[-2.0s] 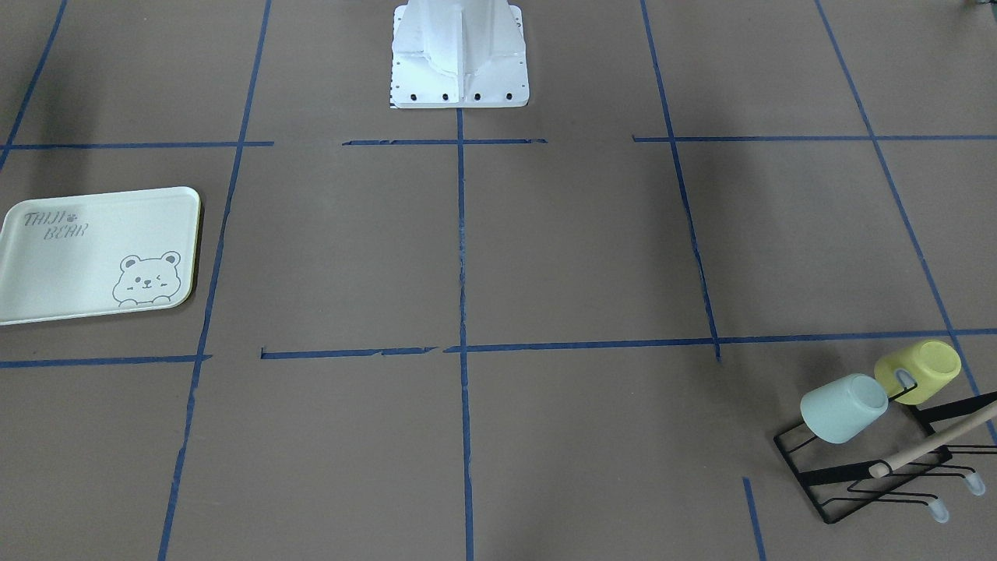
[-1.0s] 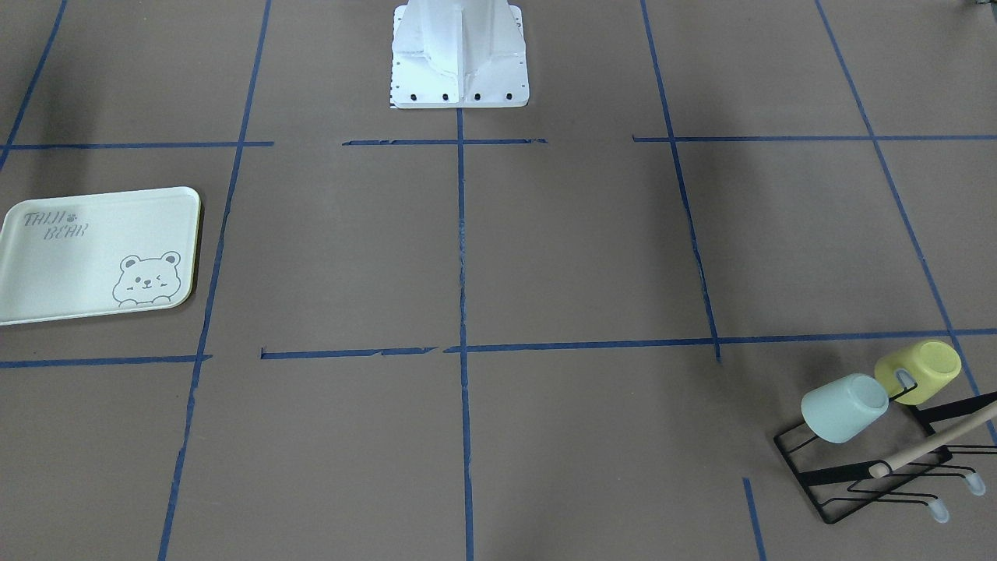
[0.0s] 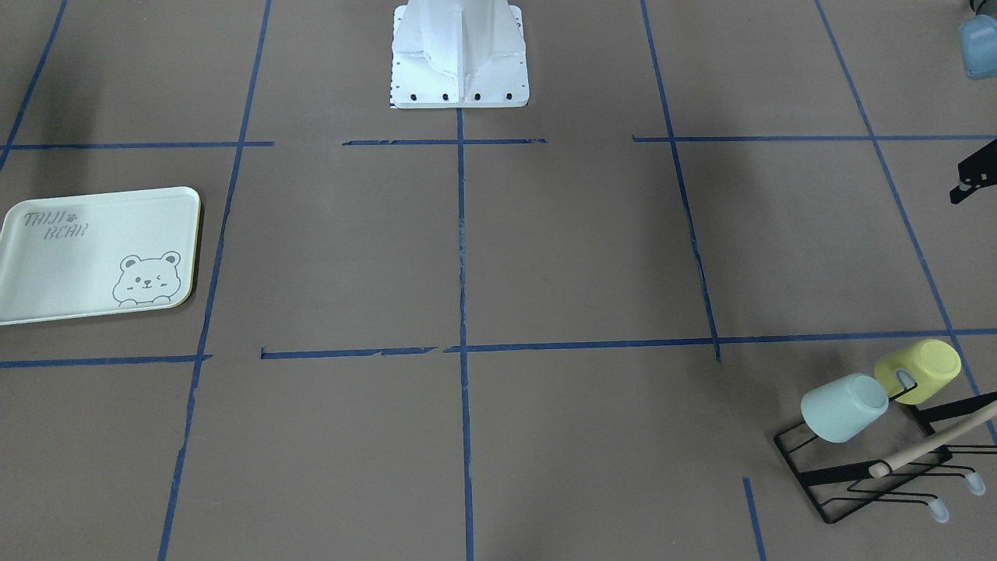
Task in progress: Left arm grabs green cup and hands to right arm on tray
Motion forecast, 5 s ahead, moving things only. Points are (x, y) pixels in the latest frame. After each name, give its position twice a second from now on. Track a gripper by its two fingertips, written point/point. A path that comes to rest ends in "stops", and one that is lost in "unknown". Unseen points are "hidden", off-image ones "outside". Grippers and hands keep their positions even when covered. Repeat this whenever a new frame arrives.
pale green cup: (843, 408) (843, 408) (843, 408) (843, 408) (843, 408) (843, 408) (843, 408) (843, 408) (852, 408) (862, 407) (872, 407)
robot's left gripper: outside/(953, 200) (966, 259)/(902, 247) (905, 299)/(840, 294) (917, 363)/(846, 359) (908, 386)/(838, 382) (900, 399)/(831, 396) (894, 406)/(827, 402) (888, 408)/(821, 403) (882, 404)/(817, 400) (869, 404)/(819, 401) (897, 400)/(848, 396)

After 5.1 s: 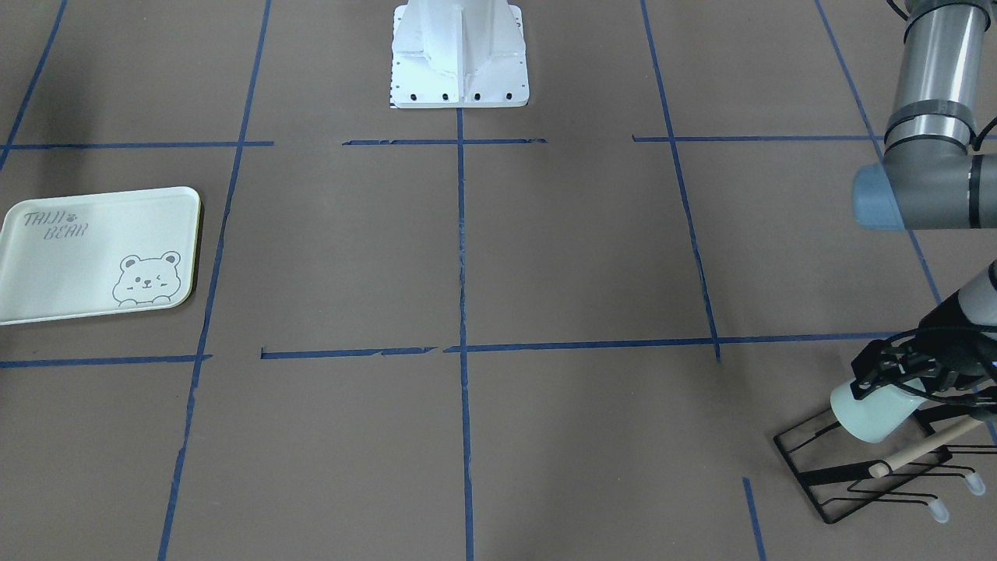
pale green cup: (874, 407) (876, 363) (851, 326) (768, 300) (684, 274) (607, 248) (557, 216) (523, 180) (493, 142) (472, 95) (452, 51)
robot's left gripper: (904, 396)/(855, 393) (923, 366)/(872, 361) (877, 307)/(828, 306) (742, 262)/(700, 260) (675, 254)/(643, 248) (621, 237)/(595, 228) (575, 206)/(552, 195) (534, 191)/(516, 179) (503, 142)/(494, 125) (472, 87)/(469, 64) (457, 58)/(456, 34)
robot's right gripper: outside outside outside (13, 144)/outside (82, 159)/(33, 203) (142, 163)/(94, 212) (200, 155)/(147, 192) (293, 144)/(246, 184) (349, 92)/(329, 134) (359, 22)/(362, 69) outside/(381, 34)

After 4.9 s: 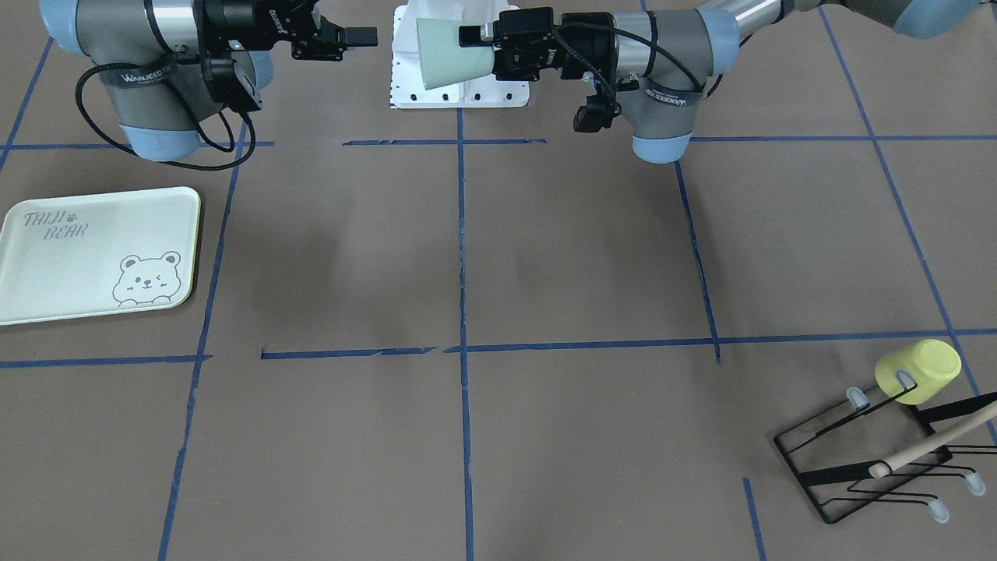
pale green cup: (453, 53) (442, 38) (438, 32) (434, 27) (431, 23) (430, 21) (430, 22) (431, 24) (420, 29) (389, 42) (271, 107)
robot's left gripper: (459, 60)/(458, 36) (447, 45)/(446, 21) (440, 32)/(439, 8) (437, 27)/(435, 3) (435, 28)/(434, 5) (435, 29)/(434, 5) (435, 30)/(434, 6) (436, 31)/(435, 7) (441, 33)/(441, 0) (448, 43)/(451, 9) (463, 104)/(459, 74)
robot's right gripper: outside/(379, 36) outside/(395, 25) outside/(400, 29) outside/(409, 27) outside/(418, 13) outside/(419, 5) outside/(417, 1) outside/(418, 7) (411, 9)/(411, 10) (371, 24)/(371, 26) (246, 85)/(247, 86)

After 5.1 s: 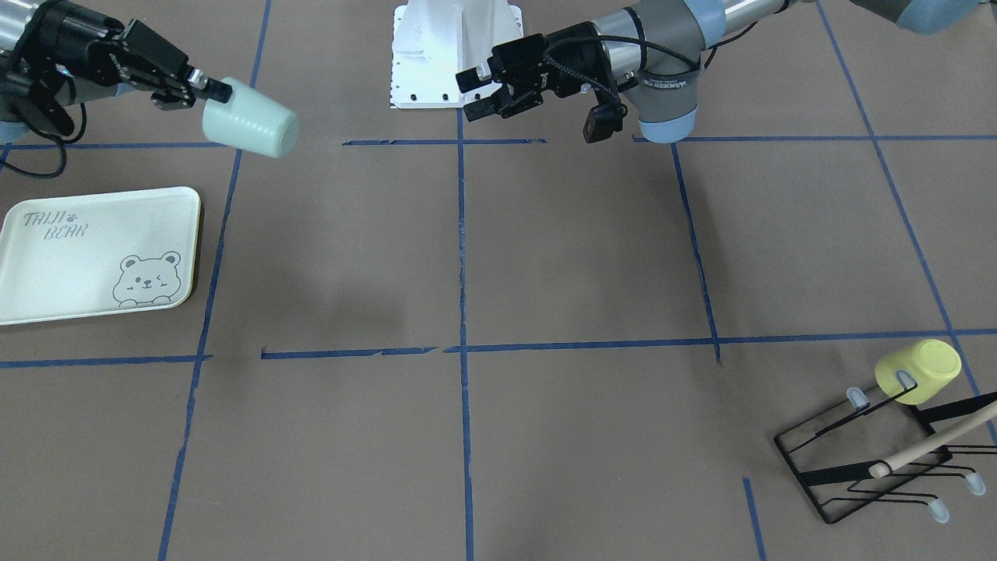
pale green cup: (251, 118) (135, 200) (78, 228) (30, 247) (38, 248) (52, 247) (66, 246) (71, 245) (77, 244) stops
robot's left gripper: (464, 115)/(457, 87) (488, 163)/(455, 144) (562, 198)/(512, 195) (616, 216)/(563, 223) (642, 221)/(585, 231) (646, 217)/(589, 227) (644, 213)/(586, 221) (644, 212)/(586, 221) (643, 212)/(585, 221) (650, 213)/(591, 222) (745, 209)/(677, 214)
robot's right gripper: (230, 99)/(230, 100) (133, 180)/(133, 181) (54, 215)/(53, 215) (27, 232)/(25, 232) (36, 220)/(34, 221) (64, 226)/(61, 226) (80, 235)/(78, 236) (93, 236)/(91, 236) (105, 236)/(87, 238) (98, 220)/(38, 228) (11, 203)/outside

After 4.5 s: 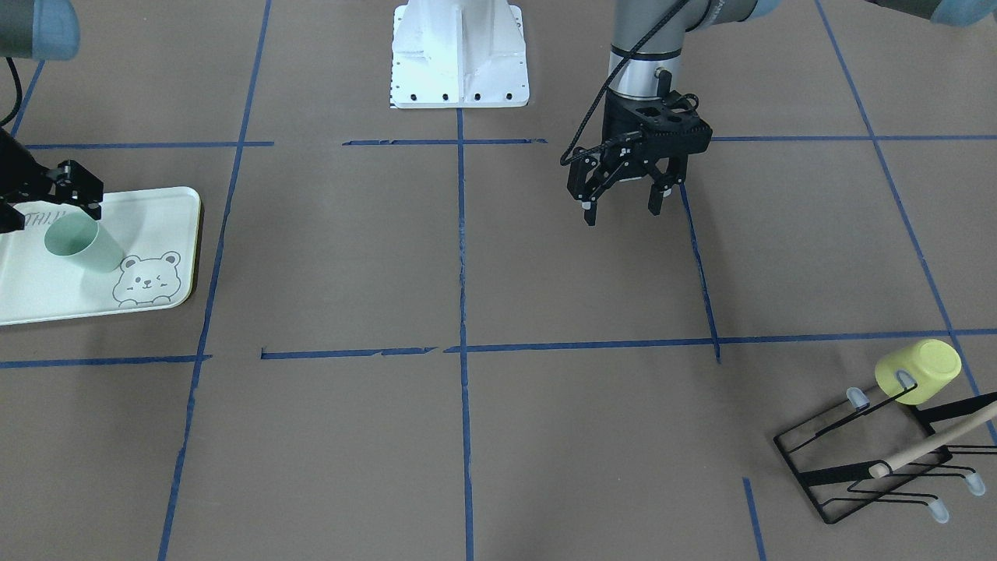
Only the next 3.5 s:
robot's left gripper: (651, 213)/(592, 222) (751, 209)/(683, 214) (940, 194)/(864, 184) outside/(981, 158) outside/(990, 146) outside/(993, 144) stops
robot's right gripper: (96, 219)/(34, 227) (7, 203)/outside outside outside outside stops

